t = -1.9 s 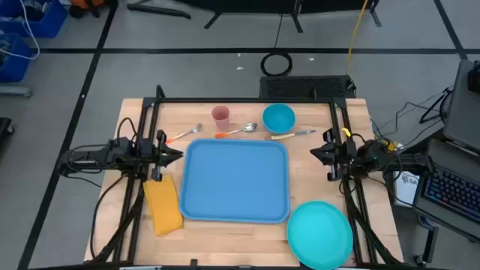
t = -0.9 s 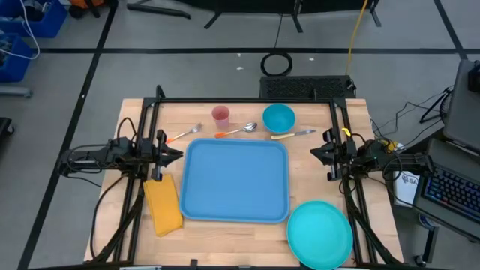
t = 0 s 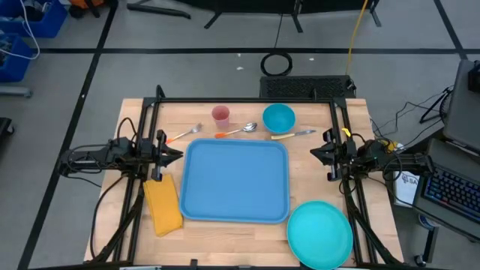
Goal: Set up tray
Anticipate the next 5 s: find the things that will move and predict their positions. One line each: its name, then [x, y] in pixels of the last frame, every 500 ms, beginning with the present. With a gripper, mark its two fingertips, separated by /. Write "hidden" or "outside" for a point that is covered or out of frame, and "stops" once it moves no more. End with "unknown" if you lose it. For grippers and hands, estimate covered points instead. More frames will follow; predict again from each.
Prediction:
robot's left gripper: [183, 153]/[183, 155] [183, 153]/[183, 155] [183, 152]/[183, 155] [182, 151]/[181, 153] [181, 151]/[181, 153] [180, 147]/[179, 149] [178, 142]/[178, 145] [179, 143]/[179, 145] stops
robot's right gripper: [307, 153]/[307, 153] [307, 153]/[307, 153] [307, 150]/[307, 150] [307, 151]/[307, 151] [301, 154]/[301, 154] [304, 155]/[304, 155] [289, 164]/[289, 164] [269, 170]/[269, 170] [262, 192]/[262, 187] [261, 215]/[264, 210] [270, 224]/[275, 221]

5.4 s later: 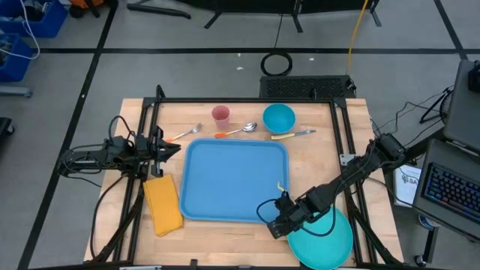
teal plate: [319, 235] [319, 235] [319, 235] [319, 235] [317, 234] [317, 228] [322, 226] [313, 212] [301, 195] [286, 180] [268, 171]
robot's right gripper: [279, 234]/[285, 232] [283, 234]/[289, 232] [282, 232]/[288, 230] [281, 237]/[287, 235] [284, 237]/[287, 236] [288, 239]/[288, 239] [293, 238]/[293, 238] [291, 227]/[291, 227] [281, 211]/[281, 211] [271, 200]/[271, 200] [259, 195]/[259, 195]

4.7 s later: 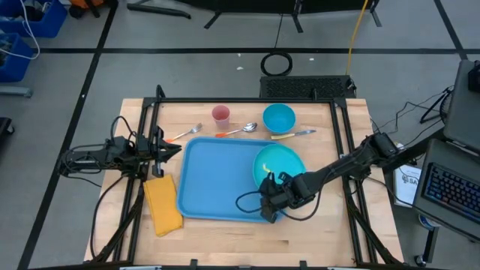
teal plate: [280, 174] [261, 169] [251, 173] [241, 177] [237, 178] [235, 179] stops
robot's right gripper: [267, 198]/[267, 198] [255, 195]/[255, 195] [245, 201]/[245, 201] [238, 206]/[238, 206] [233, 206]/[233, 206] [232, 208]/[232, 207] [232, 208]/[232, 207] [236, 198]/[236, 195] [255, 167]/[256, 160] [261, 148]/[266, 139] [265, 137]/[271, 129]

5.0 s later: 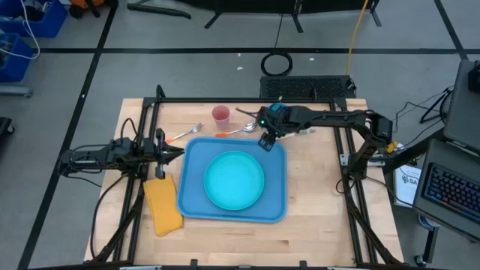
blue bowl: [279, 119] [279, 119] [278, 119] [279, 120] [271, 122] [253, 134] [239, 157] [231, 171] [230, 175] [233, 178] [233, 179]
robot's right gripper: [265, 137]/[271, 129] [269, 139]/[275, 132] [269, 139]/[274, 133] [273, 133]/[273, 133] [267, 133]/[267, 133] [247, 150]/[247, 150] [235, 181]/[235, 181] [229, 188]/[229, 188] [232, 192]/[232, 192] [233, 193]/[233, 193] [233, 197]/[233, 197]

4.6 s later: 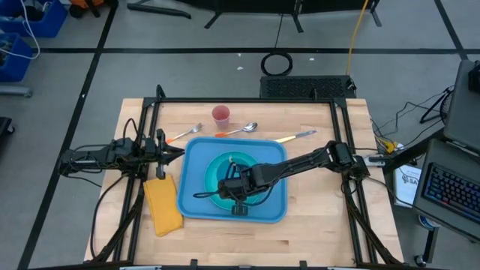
blue tray: [233, 179] [233, 179] [233, 179] [233, 179] [233, 179] [233, 179] [233, 179] [233, 179] [232, 182] [232, 194] [232, 206]
teal plate: [234, 180] [234, 180] [234, 180] [234, 180] [234, 180] [234, 180] [234, 180] [234, 180] [233, 182] [232, 193] [230, 204]
blue bowl: [233, 178] [233, 179] [232, 179] [231, 179] [231, 179] [231, 179] [231, 179] [231, 179] [230, 182] [230, 195] [229, 208]
robot's right gripper: [233, 193]/[233, 193] [233, 198]/[233, 198] [229, 202]/[230, 199] [228, 197]/[228, 191] [235, 182]/[237, 175] [258, 176]/[261, 171] [275, 179]/[280, 175] [280, 182]/[285, 179] [281, 186]/[285, 184] [283, 188]/[285, 186] [284, 190]/[285, 190]

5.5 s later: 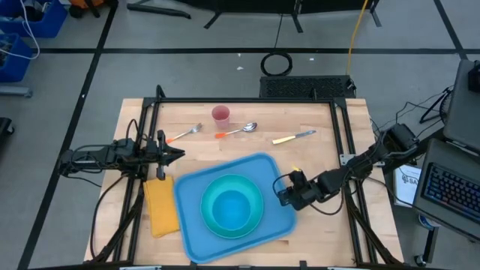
robot's right gripper: [287, 195]/[288, 195] [292, 204]/[293, 204] [291, 204]/[293, 204] [291, 209]/[293, 209] [291, 204]/[293, 204] [275, 177]/[276, 175] [267, 173]/[268, 171] [269, 175]/[270, 173] [275, 172]/[277, 171] [280, 174]/[280, 174] [281, 173]/[281, 173]

